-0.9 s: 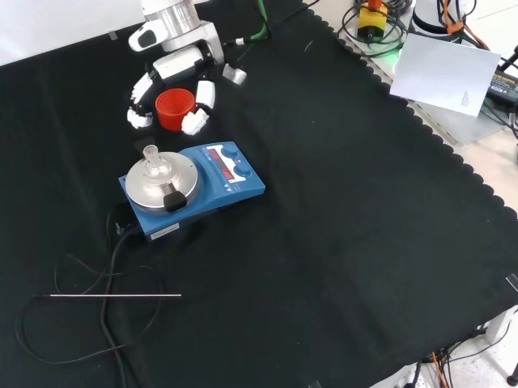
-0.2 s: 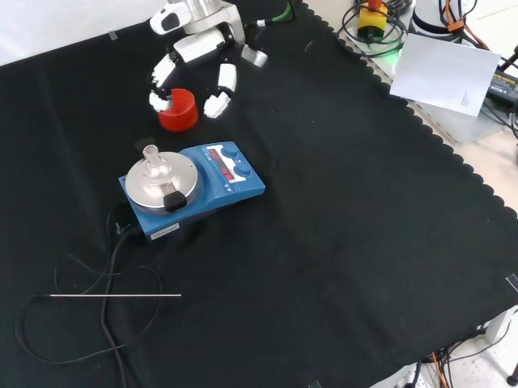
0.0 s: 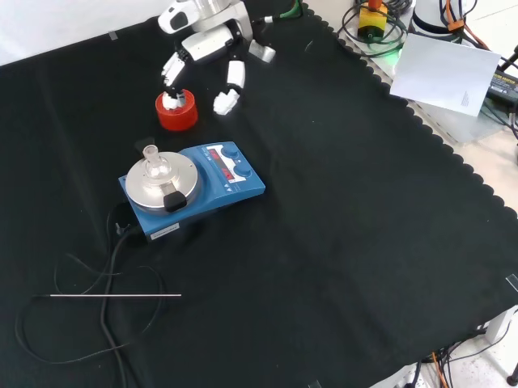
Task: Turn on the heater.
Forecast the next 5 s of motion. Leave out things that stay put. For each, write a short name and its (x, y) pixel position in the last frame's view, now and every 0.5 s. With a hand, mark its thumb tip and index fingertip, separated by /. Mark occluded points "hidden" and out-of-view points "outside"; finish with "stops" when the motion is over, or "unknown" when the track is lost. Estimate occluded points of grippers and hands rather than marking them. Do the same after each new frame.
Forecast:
white robot hand: (220, 109)/(170, 103) (236, 104)/(186, 103) (247, 105)/(206, 111) (252, 108)/(221, 123) (260, 115)/(230, 137) (270, 123)/(238, 151) (276, 128)/(244, 158) (278, 130)/(247, 161) stops

